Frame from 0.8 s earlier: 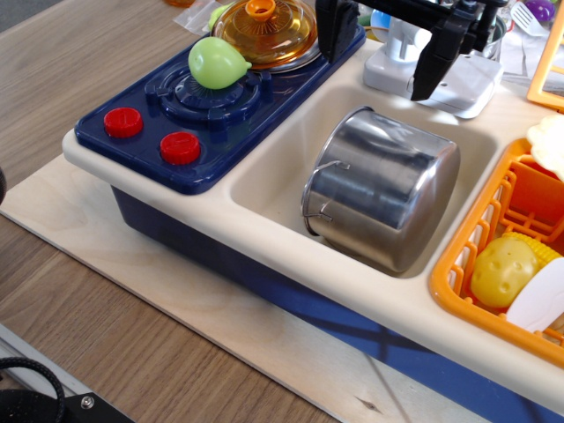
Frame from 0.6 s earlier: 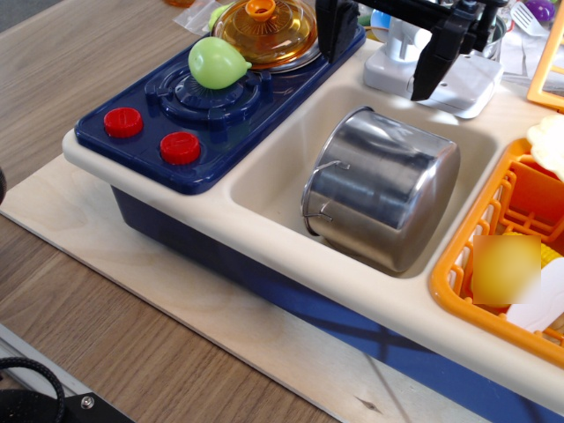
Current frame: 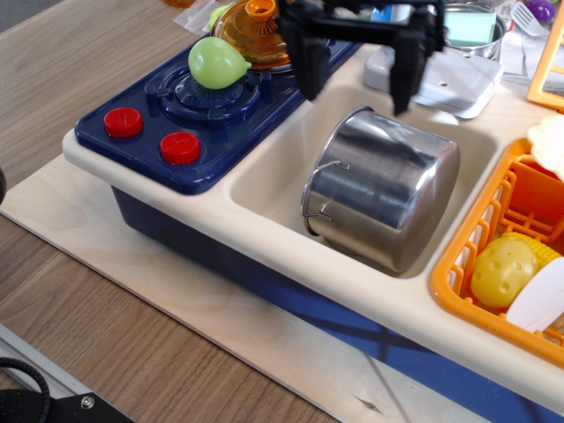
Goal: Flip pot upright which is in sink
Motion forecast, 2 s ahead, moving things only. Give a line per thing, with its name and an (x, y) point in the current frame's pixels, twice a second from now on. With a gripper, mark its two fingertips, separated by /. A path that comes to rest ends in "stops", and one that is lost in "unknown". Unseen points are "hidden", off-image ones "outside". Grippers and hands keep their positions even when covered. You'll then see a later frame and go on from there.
black robot gripper: (311, 100)/(398, 115) (317, 130)/(398, 134) (338, 151)/(420, 146) (393, 143)/(434, 151) (417, 148)/(449, 157)

